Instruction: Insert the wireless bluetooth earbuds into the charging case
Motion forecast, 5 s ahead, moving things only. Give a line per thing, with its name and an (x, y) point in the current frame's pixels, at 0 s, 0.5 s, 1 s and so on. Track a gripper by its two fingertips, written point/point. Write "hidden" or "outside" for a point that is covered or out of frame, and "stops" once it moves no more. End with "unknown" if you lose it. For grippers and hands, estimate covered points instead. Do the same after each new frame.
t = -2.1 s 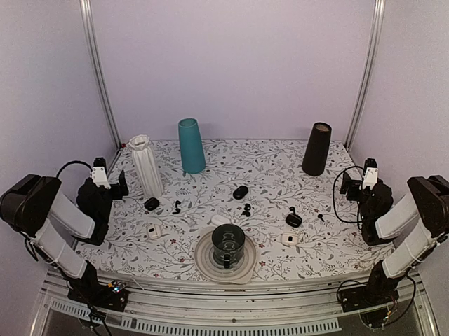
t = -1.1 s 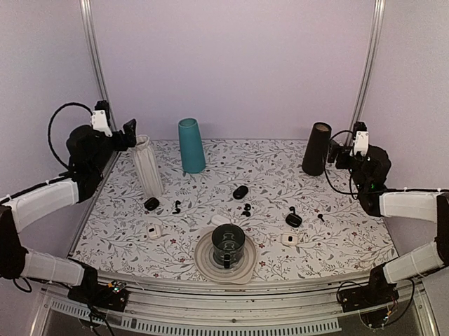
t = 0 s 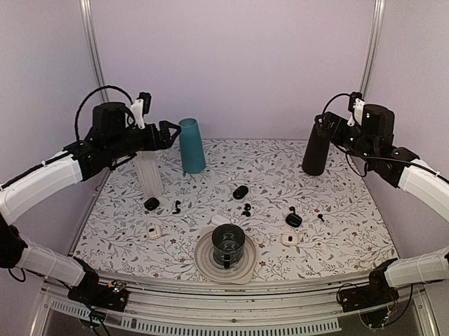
cream earbud charging case: (290, 239) (290, 239) (290, 239) (290, 239) (289, 239) (288, 239) (285, 238) (279, 234) (277, 234) stops
robot's left gripper: (157, 131)/(180, 129) (181, 145)/(204, 147) (189, 150)/(213, 151) (200, 142)/(223, 144) (200, 140)/(223, 143) (197, 140)/(221, 143) (194, 141)/(218, 144) stops
robot's right gripper: (315, 118)/(338, 128) (288, 153)/(313, 157) (279, 163)/(303, 166) (291, 215)/(307, 218) (291, 243)/(304, 246) (290, 249)/(300, 252) (282, 243)/(293, 246) (275, 231)/(288, 234) (275, 230)/(289, 230) (272, 232)/(283, 231) (271, 235)/(285, 234)

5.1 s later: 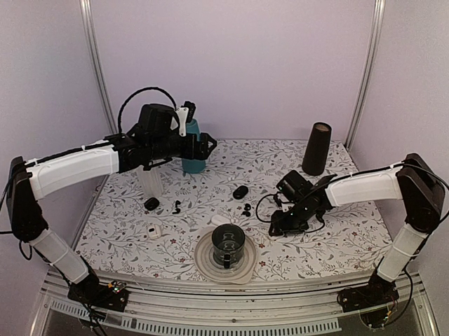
cream earbud charging case: (275, 232) (270, 233) (266, 233) (262, 233) (257, 233) (255, 232) (254, 232) (254, 232) hidden hidden hidden
round beige plate: (226, 255) (226, 255) (226, 255) (226, 255) (226, 255) (226, 255) (226, 255) (224, 256) (217, 256) (210, 257) (210, 257)
dark glass mug: (228, 244) (228, 244) (228, 244) (228, 244) (228, 244) (228, 244) (228, 244) (226, 245) (218, 246) (212, 246) (212, 246)
robot's right gripper: (271, 234)/(283, 233) (269, 230)/(277, 230) (266, 233)/(274, 233) (260, 238)/(271, 236) (255, 240)/(265, 240) (257, 237)/(271, 237) (253, 240)/(271, 237) (262, 242)/(281, 238) (254, 252)/(276, 245) (243, 248)/(270, 240) (248, 237)/(269, 229)

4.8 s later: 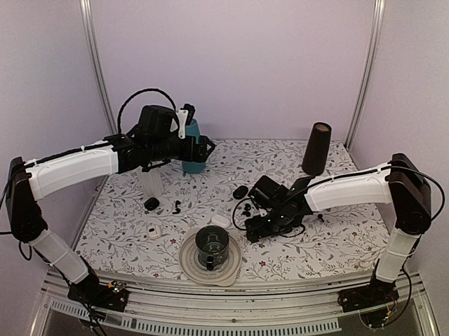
cream earbud charging case: hidden hidden (255, 231) (255, 231) (255, 231) (255, 231) (254, 230) (252, 224) (247, 207) (240, 189) (238, 184)
robot's left gripper: (189, 144)/(213, 147) (189, 143)/(213, 146) (186, 140)/(211, 143) (186, 140)/(211, 143) (190, 148)/(214, 148) (194, 169)/(215, 165) (198, 170)/(217, 163) (199, 175)/(216, 168) (208, 188)/(220, 181) (221, 189)/(229, 182) (229, 187)/(236, 181)
robot's right gripper: (248, 237)/(272, 231) (250, 240)/(266, 229) (254, 236)/(268, 225) (254, 236)/(267, 226) (254, 234)/(264, 226) (255, 236)/(267, 227) (252, 236)/(263, 226) (253, 233)/(262, 226) (250, 214)/(260, 208) (240, 193)/(250, 187) (238, 190)/(247, 184)

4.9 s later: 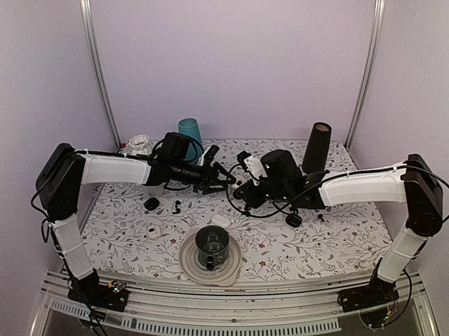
cream earbud charging case: (238, 184) (238, 183) (235, 174) (229, 156) (222, 142) (219, 141) (219, 141) (220, 143) (222, 145) stops
robot's left gripper: (228, 188)/(235, 181) (234, 188)/(239, 182) (237, 184)/(239, 182) (234, 170)/(236, 169) (218, 145)/(221, 146) (218, 142)/(218, 145) (219, 142)/(218, 145) (219, 148)/(218, 151) stops
robot's right gripper: (238, 190)/(248, 184) (237, 189)/(247, 183) (237, 188)/(247, 182) (232, 182)/(255, 170) (234, 161)/(254, 152) (228, 145)/(242, 139) (226, 143)/(237, 139) (229, 140)/(240, 136) (233, 133)/(245, 130) (235, 132)/(245, 129) (228, 149)/(238, 142)

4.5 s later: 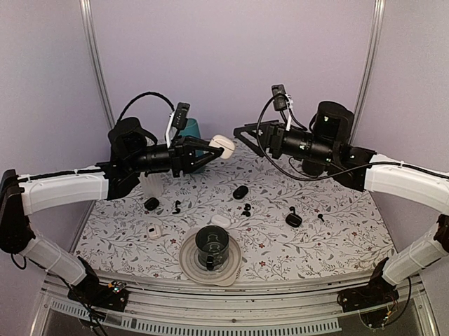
cream earbud charging case: (222, 146) (221, 148) (220, 150) (220, 151) (222, 153) (222, 153) (222, 153) (222, 152) (223, 148) (220, 155) (220, 157)
robot's left gripper: (220, 149)/(220, 152) (220, 149)/(220, 151) (219, 152)/(219, 155) (219, 155)/(219, 158) (219, 159)/(218, 163) (220, 157)/(219, 160) (220, 158)/(219, 161) (220, 157)/(220, 160) (220, 159)/(219, 169) (213, 155)/(213, 167) (215, 157)/(215, 168)
robot's right gripper: (235, 132)/(245, 129) (228, 150)/(238, 143) (227, 152)/(238, 145) (227, 152)/(238, 146) (233, 144)/(244, 140) (232, 147)/(240, 143) (230, 152)/(233, 151) (230, 151)/(231, 151) (232, 143)/(233, 142) (227, 152)/(228, 150) (227, 152)/(228, 150)

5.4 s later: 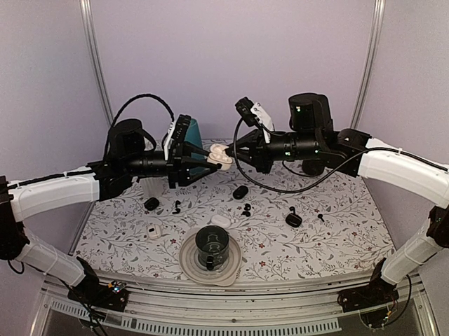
robot's right gripper: (227, 152)/(228, 150) (226, 151)/(227, 150) (225, 151)/(226, 150) (224, 149)/(225, 147) (221, 151)/(228, 142) (225, 149)/(237, 140) (246, 152)/(265, 145) (275, 192)/(295, 193) (299, 228)/(315, 234) (298, 233)/(312, 238) (303, 232)/(312, 236)

